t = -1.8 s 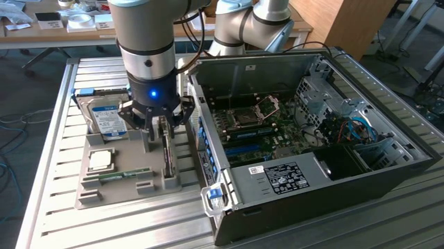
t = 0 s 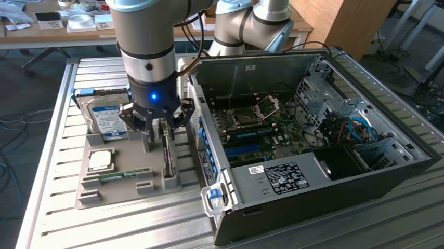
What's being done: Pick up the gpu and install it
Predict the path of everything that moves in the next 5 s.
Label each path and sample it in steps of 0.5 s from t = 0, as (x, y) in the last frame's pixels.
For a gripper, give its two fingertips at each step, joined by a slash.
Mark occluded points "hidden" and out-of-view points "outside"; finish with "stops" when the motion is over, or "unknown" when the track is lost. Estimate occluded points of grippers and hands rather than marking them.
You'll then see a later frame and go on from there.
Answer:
gripper: (172, 138)/(154, 140) (172, 138)/(154, 140) (172, 138)/(154, 140) (172, 139)/(154, 141) (172, 141)/(155, 143) (173, 141)/(156, 143) (174, 142)/(156, 144) (174, 143)/(157, 145) (174, 146)/(157, 148) stops

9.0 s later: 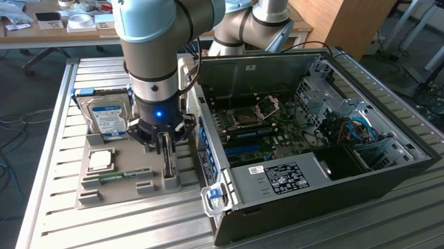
slim graphics card: (167, 152) (167, 152) (167, 152) (167, 152) (167, 152) (167, 152) (167, 151) (167, 150) (166, 147) (166, 143) (165, 139)
gripper: (173, 150)/(160, 152) (173, 150)/(160, 152) (173, 150)/(160, 152) (171, 151)/(162, 152) (171, 151)/(163, 152) (171, 151)/(163, 152) (171, 151)/(163, 152) (170, 150)/(163, 151) (170, 147)/(162, 148) (170, 143)/(162, 144) (169, 138)/(161, 139)

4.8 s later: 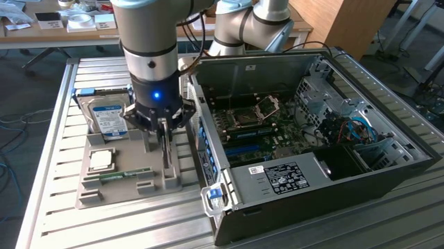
slim graphics card: (165, 141) (165, 135) (164, 130) (163, 124) (163, 118) (162, 111) (161, 104) (161, 99) stops
gripper: (170, 140)/(162, 141) (169, 135)/(161, 136) (169, 129)/(160, 130) (168, 122)/(159, 123) (168, 115)/(159, 116) (167, 108)/(158, 109) (166, 100)/(157, 101) (166, 94)/(156, 95) stops

